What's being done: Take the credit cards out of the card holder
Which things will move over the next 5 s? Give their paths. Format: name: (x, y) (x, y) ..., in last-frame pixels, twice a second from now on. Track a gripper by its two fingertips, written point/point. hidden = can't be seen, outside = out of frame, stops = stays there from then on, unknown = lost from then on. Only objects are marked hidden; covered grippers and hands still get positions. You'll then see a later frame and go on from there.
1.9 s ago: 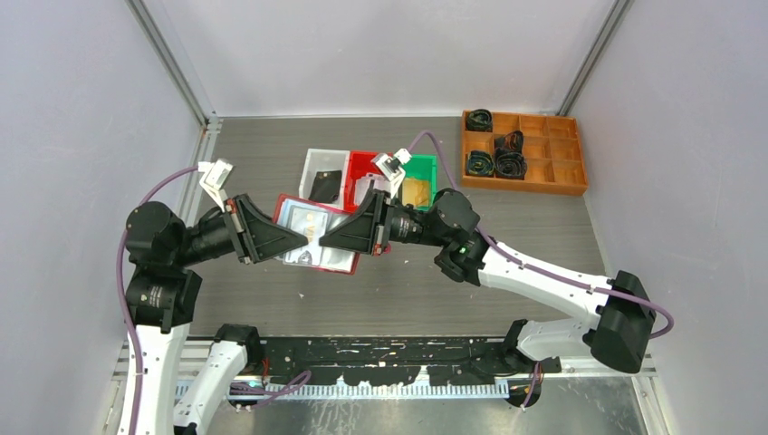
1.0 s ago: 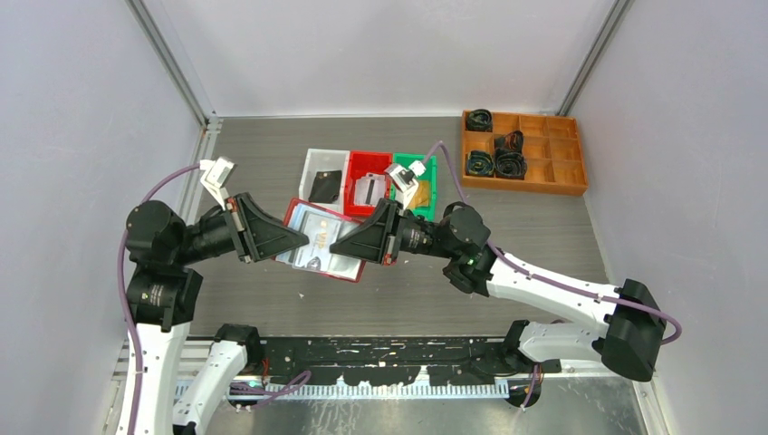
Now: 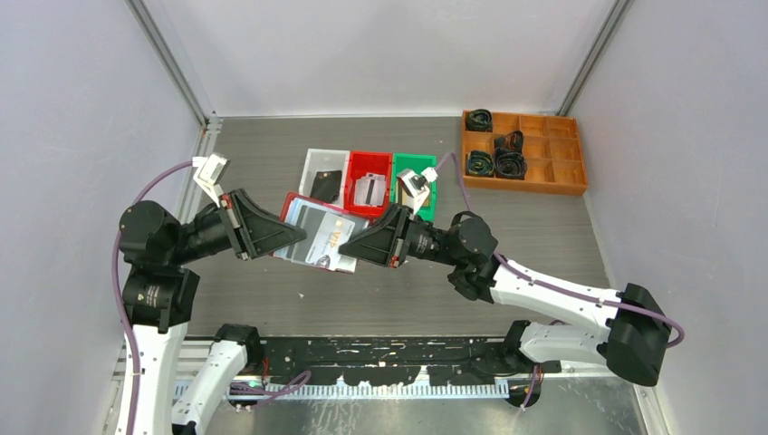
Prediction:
white credit card: (332, 242) (353, 235) (380, 199) (386, 169) (366, 181) (366, 186) stops
robot's right gripper: (339, 245)/(339, 243) (332, 239)/(332, 238) (388, 212)/(388, 212) (381, 159)/(381, 159) (364, 176)/(364, 177) (364, 182)/(365, 182) (363, 181)/(370, 181) (362, 152)/(383, 152) (347, 197)/(350, 192) (341, 238)/(339, 227) (325, 238)/(326, 236)

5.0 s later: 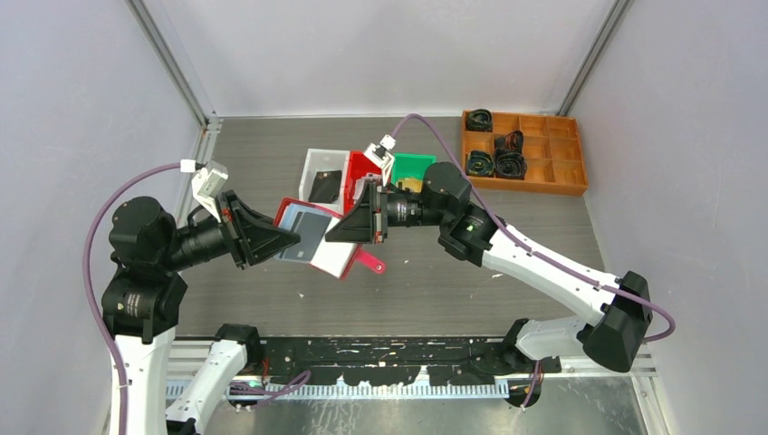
red card holder: (317, 238) (316, 239) (318, 240) (314, 240) (315, 245) (312, 239) (314, 242) (318, 245) (315, 253) stops
black credit card: hidden hidden hidden (299, 238) (302, 244) (299, 240) (302, 244) (306, 244) (302, 251) stops
robot's left gripper: (297, 228)/(300, 232) (297, 229)/(300, 234) (299, 234)/(302, 242) (291, 224)/(297, 231) (300, 237)/(302, 243) (294, 229)/(298, 233) (297, 235)/(299, 240) (301, 233)/(303, 237) (306, 231)/(308, 236) (311, 244)/(312, 248) (311, 247)/(310, 249)
robot's right gripper: (325, 237)/(326, 236) (324, 234)/(324, 233) (324, 233)/(324, 232) (322, 237)/(322, 236) (322, 241)/(322, 240) (331, 245)/(336, 236) (348, 225)/(355, 207) (329, 246)/(329, 237) (326, 251)/(326, 250) (327, 254)/(327, 253) (334, 255)/(334, 250)

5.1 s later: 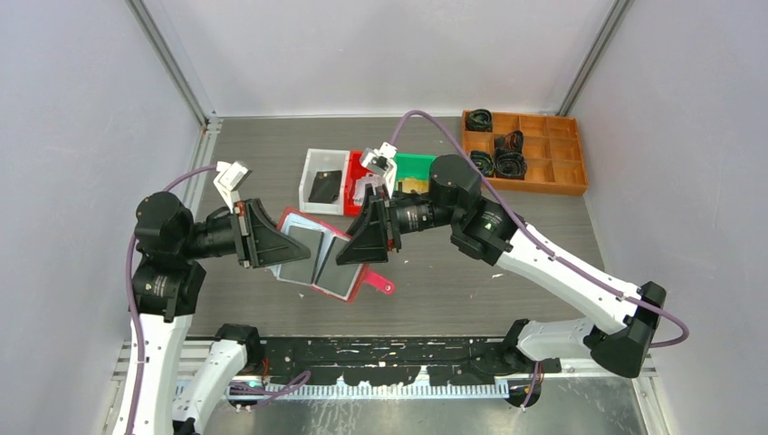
red card holder: (320, 254) (314, 235) (309, 230) (312, 228) (313, 222) stops
black credit card: (301, 255) (296, 239) (295, 232) (299, 231) (301, 225) (304, 226) (308, 227) (307, 226) (306, 225) (315, 225) (325, 225)
robot's left gripper: (311, 246)/(310, 248) (300, 228)/(303, 230) (298, 225)/(301, 226) (305, 224)/(308, 224) (308, 219)/(310, 220) stops
robot's right gripper: (336, 258)/(336, 247) (366, 202)/(374, 193) (314, 235)/(322, 233) (309, 235)/(313, 234) (310, 239)/(312, 239) (313, 239)/(313, 238) (321, 239)/(321, 239) (323, 237)/(324, 236) (320, 231)/(320, 231) (331, 232)/(331, 232) (337, 232)/(337, 232)

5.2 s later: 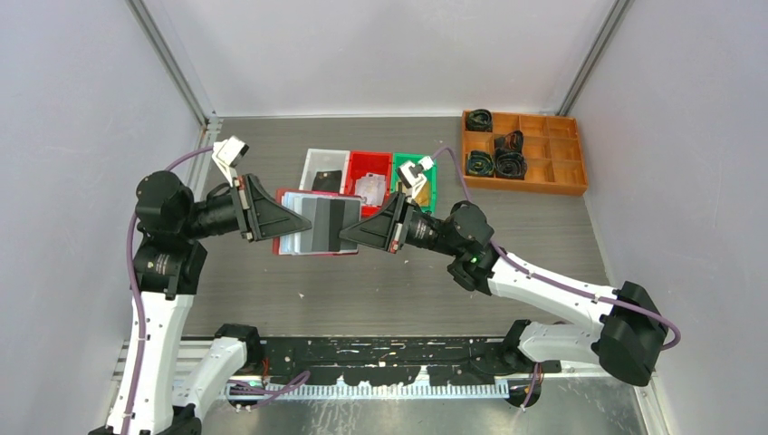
black credit card: (329, 225) (327, 225) (326, 226) (337, 225) (378, 196) (414, 175) (384, 171) (362, 176) (340, 181) (325, 186) (325, 186)
robot's right gripper: (340, 231)/(340, 231) (335, 230)/(334, 231) (336, 228)/(333, 229) (334, 226)/(334, 226) (398, 186)/(398, 186) (420, 176)/(420, 176) (395, 176)/(395, 176) (333, 167)/(333, 167) (326, 171)/(327, 171) (321, 178)/(327, 180) (329, 177)/(350, 183)

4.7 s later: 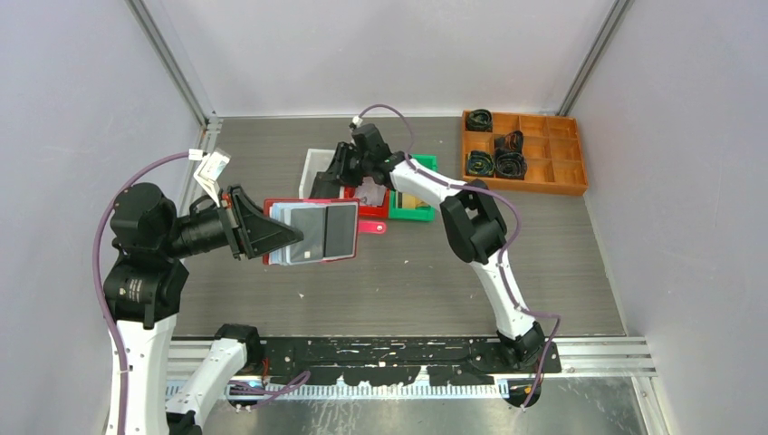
red card holder: (311, 231) (310, 230) (307, 218) (310, 215) (314, 230) (317, 265) (323, 273) (325, 280) (321, 283) (312, 281) (308, 258)
robot's left gripper: (302, 228)/(303, 230) (301, 226)/(302, 229) (299, 215)/(301, 217) (300, 208)/(302, 210) (301, 215)/(306, 220) (299, 230)/(304, 240) (304, 248)/(308, 257) (306, 243)/(310, 252) (306, 253)/(308, 265) (309, 261)/(309, 268) (310, 245)/(310, 246)
robot's right gripper: (323, 181)/(332, 183) (338, 163)/(358, 171) (389, 183)/(386, 191) (349, 223)/(344, 219) (344, 228)/(344, 227) (343, 261)/(343, 261) (343, 270)/(343, 269) (343, 274)/(343, 273) (341, 276)/(341, 275) (332, 276)/(332, 275) (321, 264)/(326, 243)

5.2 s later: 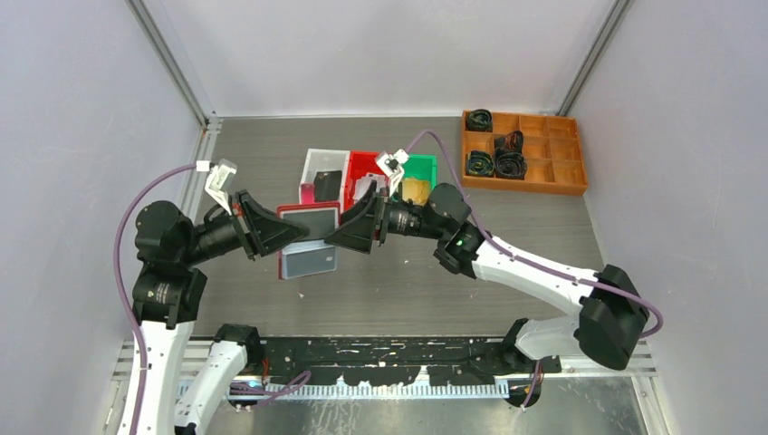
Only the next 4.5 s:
red card holder: (308, 240) (307, 230) (321, 251) (334, 268) (333, 276) (328, 271) (327, 249) (325, 236) stops
robot's left gripper: (308, 225)/(308, 226) (304, 212)/(305, 213) (311, 234)/(314, 239) (313, 253)/(312, 260) (314, 262)/(313, 267) (314, 266)/(314, 267) (315, 242)/(316, 243) (316, 229)/(316, 229) stops
robot's right gripper: (324, 238)/(328, 224) (315, 225)/(314, 222) (319, 242)/(319, 242) (330, 261)/(330, 260) (326, 271)/(326, 270) (321, 265)/(325, 251) (346, 208)/(354, 205) (327, 230)/(330, 233) (325, 235)/(330, 237) (319, 237)/(320, 238)

